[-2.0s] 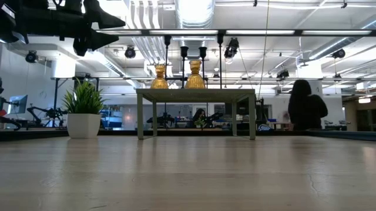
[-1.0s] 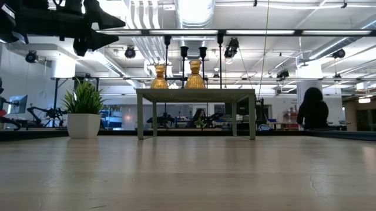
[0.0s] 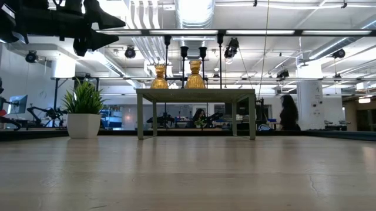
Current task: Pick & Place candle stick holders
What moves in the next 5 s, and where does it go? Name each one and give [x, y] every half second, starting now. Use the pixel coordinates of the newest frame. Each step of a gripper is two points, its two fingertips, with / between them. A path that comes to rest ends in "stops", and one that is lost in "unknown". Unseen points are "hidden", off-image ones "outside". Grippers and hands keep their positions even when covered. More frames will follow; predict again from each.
gold ribbed candlestick holder: hidden hidden hidden hidden hidden [344, 64] [255, 54] [237, 68] [228, 66] [227, 74] [227, 75]
robot's right gripper: outside outside outside outside outside [344, 37]/[343, 38] [256, 41]/[256, 42] [239, 57]/[239, 57] [231, 57]/[231, 58] [228, 67]/[228, 67] [229, 67]/[229, 67]

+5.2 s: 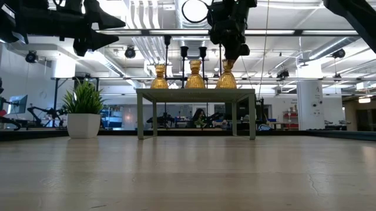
robot's right gripper: [229, 67]/[229, 67] [230, 68]/[230, 69] [231, 70]/[231, 71] [226, 70]/[228, 72] [228, 71]/[231, 73] [228, 71]/[232, 72] [230, 61]/[233, 63] [238, 20]/[239, 24] [239, 4]/[239, 4] [250, 33]/[250, 33] [288, 41]/[288, 41]

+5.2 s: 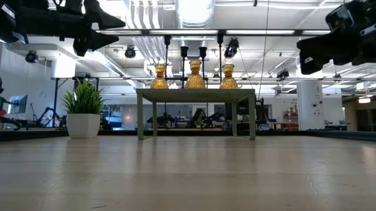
robot's left gripper: [115, 31]/[122, 16] [115, 31]/[122, 16] [115, 31]/[122, 16] [115, 31]/[122, 16] [117, 34]/[117, 13] [109, 39]/[102, 19] [100, 38]/[89, 19] [97, 53]/[83, 37] [97, 55]/[84, 39] stops
robot's right gripper: [298, 45]/[298, 45] [306, 36]/[306, 36] [309, 33]/[308, 33] [307, 38]/[307, 38] stops

